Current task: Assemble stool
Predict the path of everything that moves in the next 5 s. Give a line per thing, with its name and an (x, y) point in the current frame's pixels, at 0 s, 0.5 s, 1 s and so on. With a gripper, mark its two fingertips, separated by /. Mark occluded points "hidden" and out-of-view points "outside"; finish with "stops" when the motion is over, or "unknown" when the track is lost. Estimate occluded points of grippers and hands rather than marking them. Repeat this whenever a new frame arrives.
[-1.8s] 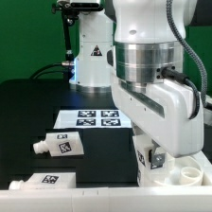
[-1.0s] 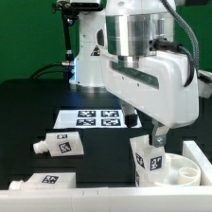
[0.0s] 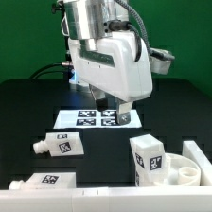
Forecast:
white stool leg: (61, 144) (61, 144) (61, 144) (61, 144) (61, 145) (66, 143) (74, 141) (82, 141) (90, 142) (93, 142) (93, 142)
gripper: (103, 111)/(121, 122) (77, 116)/(86, 128) (76, 119)/(84, 131) (59, 131)/(64, 144) (64, 139)/(68, 152) (65, 141)/(67, 148) (80, 137)/(73, 144) (93, 139)/(79, 144) (101, 140)/(86, 145) (103, 130)/(82, 141) (95, 125)/(92, 137)

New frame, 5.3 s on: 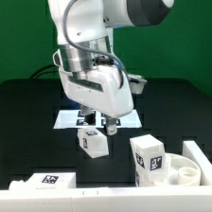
white stool leg: (93, 142) (93, 142) (93, 142) (93, 142) (93, 142) (93, 142) (93, 142) (93, 139) (95, 127) (97, 115) (125, 95)
gripper: (92, 124)/(109, 133) (86, 127)/(115, 131) (85, 129)/(119, 128) (93, 130)/(125, 124) (85, 128)/(117, 122) (83, 130)/(116, 126) (79, 135)/(112, 130) (74, 142)/(106, 140) (80, 142)/(97, 142) (87, 113)/(105, 111) (104, 103)/(122, 102)

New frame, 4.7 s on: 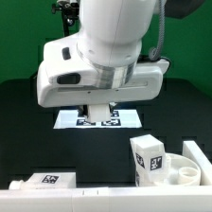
white stool leg: (98, 111) (143, 84) (168, 94) (180, 102) (192, 120) (198, 135) (195, 146) (196, 152) (197, 154) stops
gripper: (86, 113)/(104, 112) (131, 87)/(149, 85) (144, 94)/(163, 93) (171, 99)/(189, 99) (194, 125)/outside (189, 134)/(210, 134) (185, 144)/(206, 143) (184, 152)/(205, 151) (186, 153)/(207, 152) (179, 147)/outside (183, 143)/outside

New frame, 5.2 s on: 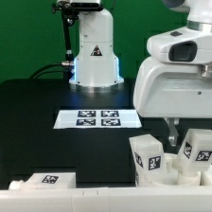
white stool leg: (196, 154) (196, 154) (187, 153) (186, 153) (185, 153) (183, 152) stops
white stool leg: (148, 160) (151, 160) (150, 160) (148, 158) (147, 157) (145, 156) (144, 155) stops
gripper: (180, 144)/outside (189, 143)/outside (178, 142)/(197, 149) (178, 140)/(188, 150) (185, 139)/(184, 148) (197, 140)/(190, 145) (193, 123)/(202, 132) (185, 121)/outside (174, 122)/outside (173, 125)/outside (164, 130)/(198, 123)

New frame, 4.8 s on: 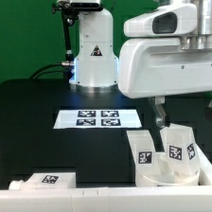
white stool leg: (181, 152) (182, 151) (182, 151) (184, 152) (188, 153) (192, 155) (195, 157) stops
white stool leg: (144, 155) (143, 155) (142, 154) (142, 154) (144, 155) (147, 156) (149, 158) stops
gripper: (169, 125)/(207, 120) (161, 144)/(193, 137) (170, 147)/(190, 143) (171, 145)/(193, 147) (180, 145)/(199, 152) (201, 147)/(204, 156) (203, 145)/(204, 158) (190, 132)/outside (188, 128)/outside (184, 134)/outside (191, 137)/outside

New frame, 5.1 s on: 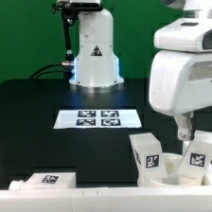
white stool leg: (195, 157) (195, 156) (195, 156) (194, 155) (192, 156) (189, 157) (185, 158) (183, 158) stops
gripper: (191, 138)/outside (193, 155)/(204, 142) (192, 151)/(203, 146) (184, 145)/(206, 147) (184, 145)/(207, 150) (187, 146)/(202, 154) (192, 149)/(192, 156) (191, 142)/(198, 158) (186, 119)/outside (174, 122)/outside (172, 125)/outside

